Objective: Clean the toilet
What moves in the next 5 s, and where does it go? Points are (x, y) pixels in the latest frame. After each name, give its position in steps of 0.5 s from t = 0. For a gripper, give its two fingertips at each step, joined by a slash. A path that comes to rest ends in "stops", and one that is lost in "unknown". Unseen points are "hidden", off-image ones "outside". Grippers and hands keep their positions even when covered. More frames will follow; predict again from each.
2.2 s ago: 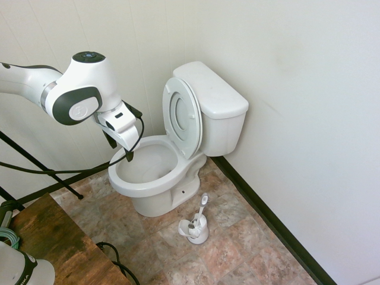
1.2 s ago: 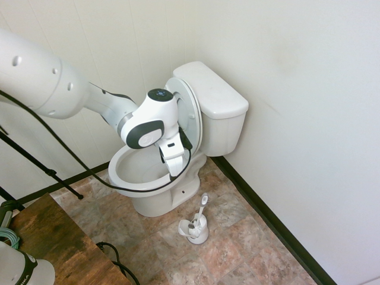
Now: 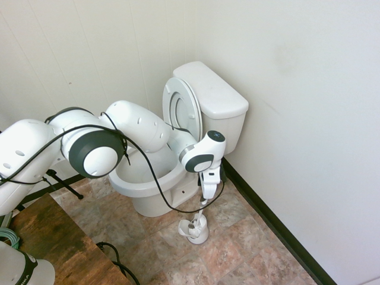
white toilet brush: (198, 218) (198, 218) (198, 218) (198, 218) (198, 218) (198, 217) (195, 206) (190, 193) (165, 165) (157, 154) (157, 151)
robot gripper: (199, 185)/(203, 201) (202, 189)/(205, 205) (201, 191)/(203, 206) (201, 195)/(203, 205) (202, 196)/(203, 203) (201, 197)/(203, 202) (195, 187)/(197, 192) (188, 175)/(190, 180) (156, 142)/(159, 147) (145, 131)/(148, 135) (144, 129)/(147, 133)

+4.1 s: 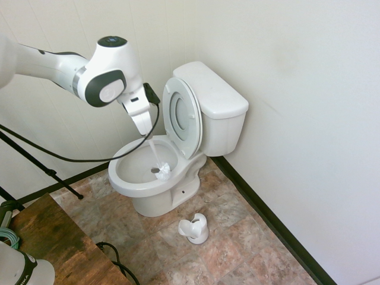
white toilet brush: (157, 156) (157, 153) (157, 151) (156, 150) (147, 156) (142, 160) (149, 157) (157, 154) (156, 148) (149, 140) (152, 145)
robot gripper: (145, 132)/(148, 137) (145, 130)/(147, 135) (144, 129)/(146, 132) (141, 129)/(143, 132) (130, 136)/(133, 140) (124, 142)/(127, 145) (134, 138)/(136, 142) (144, 135)/(146, 138) (145, 127)/(148, 131) (139, 115)/(141, 119) (145, 118)/(147, 123)

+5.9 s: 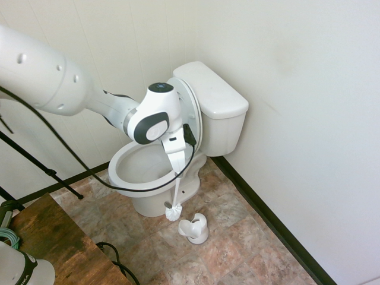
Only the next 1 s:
white toilet brush: (176, 195) (188, 204) (198, 213)
robot gripper: (178, 172)/(179, 176) (192, 183)/(193, 188) (204, 193)/(205, 198)

